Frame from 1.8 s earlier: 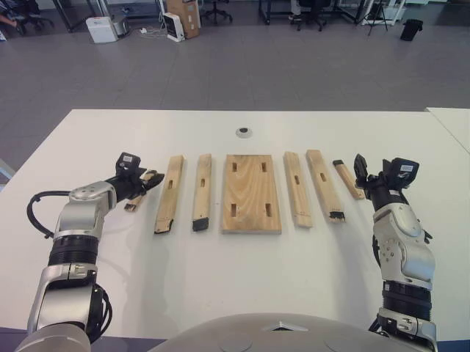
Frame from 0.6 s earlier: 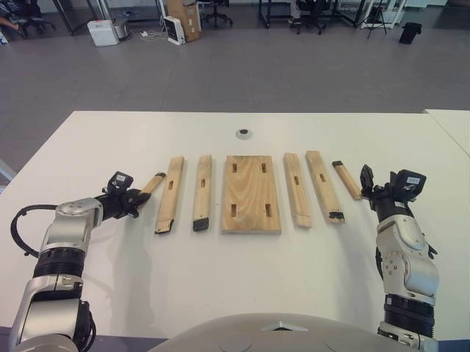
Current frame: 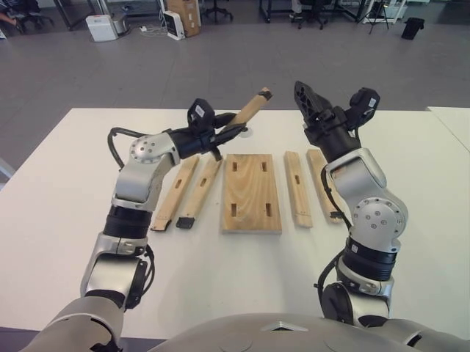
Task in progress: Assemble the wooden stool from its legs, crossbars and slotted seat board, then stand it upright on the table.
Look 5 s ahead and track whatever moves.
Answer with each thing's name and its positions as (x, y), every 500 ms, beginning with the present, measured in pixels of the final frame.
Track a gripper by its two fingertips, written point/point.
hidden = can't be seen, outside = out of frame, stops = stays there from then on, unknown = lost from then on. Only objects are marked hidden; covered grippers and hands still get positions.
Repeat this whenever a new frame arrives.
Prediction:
short wooden crossbar: (245, 115) (276, 111) (276, 119) (295, 146) (306, 163) (306, 163) (310, 168) (313, 174) (317, 181) (321, 183) (323, 183)
plain wooden leg: (297, 189) (297, 189) (297, 189) (297, 189) (296, 189) (295, 188) (299, 192) (306, 198) (313, 204) (317, 207) (318, 208)
left gripper: (237, 114)/(247, 125) (266, 112)/(276, 123) (267, 120)/(277, 131) (248, 120)/(262, 129) (237, 120)/(252, 128) (236, 121)/(251, 129) (236, 122)/(251, 130) (235, 124)/(250, 131) (234, 125)/(249, 132) (233, 127)/(248, 133) (231, 130)/(247, 136)
right gripper: (297, 81)/(304, 84) (286, 84)/(304, 86) (289, 87)/(297, 89) (303, 116)/(312, 118) (312, 134)/(320, 135) (314, 136)/(322, 136) (318, 141)/(326, 142) (317, 150)/(325, 150) (317, 159)/(324, 157) (321, 162)/(329, 161) (326, 162)/(334, 161)

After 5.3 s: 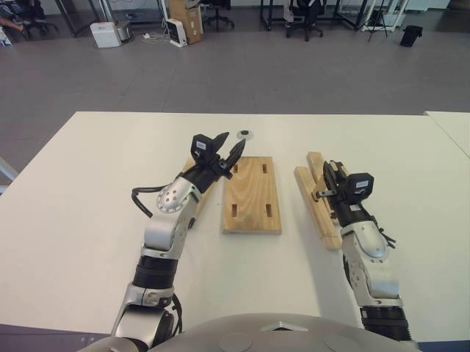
short wooden crossbar: (322, 183) (321, 184) (325, 190) (328, 201) (327, 163) (327, 126) (322, 111) (310, 130) (301, 126) (267, 88) (253, 142)
plain wooden leg: (318, 208) (318, 208) (321, 214) (323, 224) (305, 187) (287, 151) (273, 138) (266, 161) (261, 159) (231, 112) (213, 147)
wooden leg with black patch: (326, 187) (326, 187) (334, 187) stops
left gripper: (229, 133)/(245, 139) (231, 136)/(247, 143) (231, 140)/(247, 146) (223, 146)/(239, 150) (233, 133)/(245, 135) (242, 120)/(251, 120) (250, 116)/(254, 115) (255, 124)/(252, 122) (249, 122)/(247, 120) (223, 85)/(225, 83) (216, 123)/(217, 134)
right gripper: (325, 161)/(333, 161) (324, 164)/(332, 164) (308, 203)/(330, 199) (316, 227)/(342, 222) (303, 200)/(324, 195) (289, 174)/(306, 169) (279, 166)/(293, 160) (273, 188)/(286, 177) (274, 189)/(287, 180) (305, 164)/(314, 163) (317, 158)/(325, 159)

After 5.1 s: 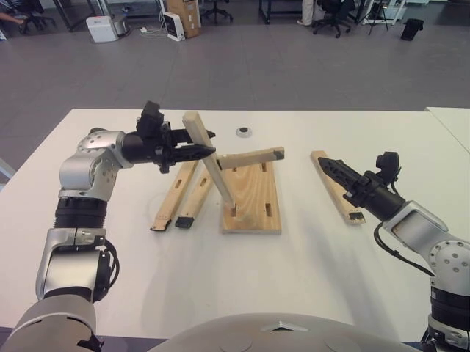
short wooden crossbar: (251, 158) (253, 174) (258, 179) (261, 186) (267, 198) (269, 202) (269, 202) (273, 209) (277, 215) stops
slotted wooden leg: (175, 193) (175, 193) (175, 193) (175, 193) (175, 193) (175, 193) (176, 194) (170, 192) (166, 191) stops
wooden leg with black tip: (200, 191) (200, 191) (200, 191) (200, 191) (200, 191) (200, 191) (197, 195) (194, 199) (217, 152) (253, 115) (284, 106)
slotted wooden seat board: (250, 194) (250, 194) (252, 194) (253, 194) (254, 204) (255, 208) (255, 208) (261, 212) (265, 215) stops
plain wooden leg: (210, 159) (213, 175) (220, 176) (220, 182) (226, 199) (228, 205) (228, 205) (229, 208) stops
left gripper: (216, 134)/(216, 150) (219, 151)/(220, 168) (228, 155)/(228, 173) (229, 165)/(230, 185) (221, 191)/(225, 215) (205, 192)/(218, 211) (189, 189)/(209, 200) (180, 199)/(197, 210) (201, 161)/(215, 173) (233, 136)/(239, 147) (250, 134)/(248, 143)
right gripper: (318, 158)/(326, 159) (317, 158)/(325, 160) (307, 162)/(314, 163) (307, 165)/(314, 166) (308, 164)/(315, 166) (307, 167)/(315, 169) (306, 172)/(313, 173) (306, 174)/(313, 175) (323, 139)/(330, 140) (325, 92)/(327, 95) (319, 59)/(314, 65)

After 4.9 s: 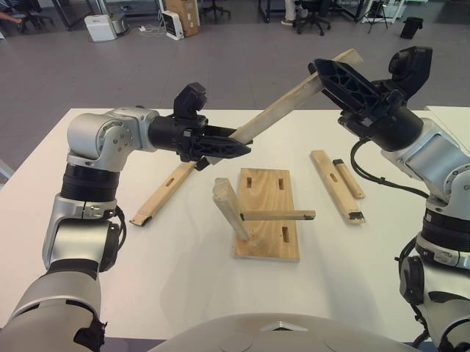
short wooden crossbar: (278, 215) (278, 215) (278, 215) (277, 214) (275, 212) (272, 210) (273, 207) (274, 204) (271, 198) (268, 196) (278, 186)
wooden leg with black tip: (279, 109) (309, 115) (347, 187) (345, 204) (337, 202) (329, 201) (326, 199) (322, 197) (315, 194) (310, 192) (315, 176)
slotted wooden seat board: (265, 215) (265, 215) (265, 215) (265, 215) (264, 213) (262, 212) (263, 210) (263, 208) (261, 205) (259, 203) (261, 197)
plain wooden leg: (231, 209) (231, 209) (231, 209) (230, 208) (229, 205) (227, 202) (228, 200) (230, 198) (228, 194) (225, 192) (240, 190)
left gripper: (253, 140)/(251, 150) (233, 125)/(234, 133) (202, 172)/(210, 179) (210, 183)/(216, 193) (216, 191)/(221, 202) (221, 199)/(225, 211) (224, 202)/(230, 215) (226, 206)/(233, 217) (226, 206)/(233, 216) (224, 205)/(231, 216) (238, 212)/(245, 224)
right gripper: (314, 61)/(308, 67) (338, 74)/(336, 77) (353, 166)/(357, 154) (352, 191)/(352, 172) (344, 190)/(344, 171) (337, 189)/(336, 169) (334, 190)/(332, 169) (329, 192)/(326, 171) (318, 190)/(315, 169) (311, 188)/(309, 167) (325, 170)/(335, 143)

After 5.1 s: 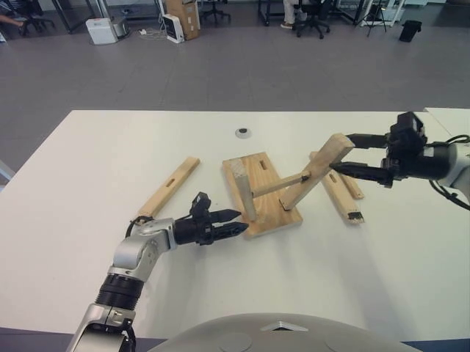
short wooden crossbar: (281, 184) (293, 177) (293, 177) (293, 177) (297, 179) (300, 181) (300, 183) (314, 172) (319, 164) (297, 164) (279, 165)
wooden leg with black tip: (316, 172) (319, 161) (319, 161) (321, 161) (323, 162) (323, 164) (322, 165) (329, 152) (326, 143) (286, 146) (251, 149)
slotted wooden seat board: (262, 195) (266, 191) (266, 191) (266, 191) (266, 193) (266, 196) (264, 198) (271, 194) (273, 193) (261, 212) (253, 229)
plain wooden leg: (244, 189) (265, 187) (265, 187) (265, 187) (268, 189) (272, 193) (271, 197) (305, 190) (324, 185) (316, 178) (311, 171)
left gripper: (242, 213)/(249, 226) (246, 216)/(254, 229) (245, 213)/(253, 225) (242, 155)/(258, 169) (248, 155)/(262, 169) (244, 155)/(255, 170) (225, 142)/(237, 157) (236, 141)/(249, 155) (243, 152)/(248, 170) (244, 191)/(239, 215) (227, 212)/(220, 238)
right gripper: (329, 165)/(342, 136) (303, 136)/(320, 110) (292, 120)/(317, 94) (352, 106)/(385, 88) (343, 139)/(361, 108) (354, 119)/(378, 94) (345, 117)/(370, 97) (357, 111)/(381, 93) (336, 184)/(356, 167) (304, 222)/(320, 207) (298, 209)/(315, 195)

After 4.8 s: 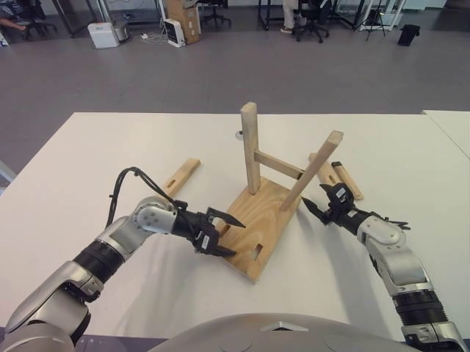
short wooden crossbar: (279, 165) (279, 165) (264, 158) stops
wooden leg with black tip: (251, 149) (251, 149) (234, 150) stops
slotted wooden seat board: (253, 229) (253, 229) (256, 224) (265, 223) stops
plain wooden leg: (311, 171) (311, 171) (297, 155) (301, 152) stops
short wooden crossbar: (349, 180) (349, 180) (349, 180) (349, 180) (350, 171) (356, 126) (362, 82) (301, 54) (276, 79) (222, 60) (158, 27)
left gripper: (246, 227)/(236, 254) (198, 190)/(196, 213) (227, 214)/(223, 240) (232, 205)/(234, 229) (227, 186)/(232, 207) (221, 120)/(227, 130) (215, 53)/(221, 52) (260, 30)/(266, 27) (265, 25)/(274, 23) (199, 14)/(212, 13) (119, 0)/(135, 0)
right gripper: (302, 197)/(320, 185) (292, 227)/(308, 210) (286, 215)/(303, 199) (338, 169)/(362, 158) (349, 177)/(369, 171) (353, 136)/(373, 130) (358, 95)/(377, 90) (301, 78)/(319, 68) (276, 100)/(292, 89) (328, 65)/(351, 58) (397, 12)/(428, 12)

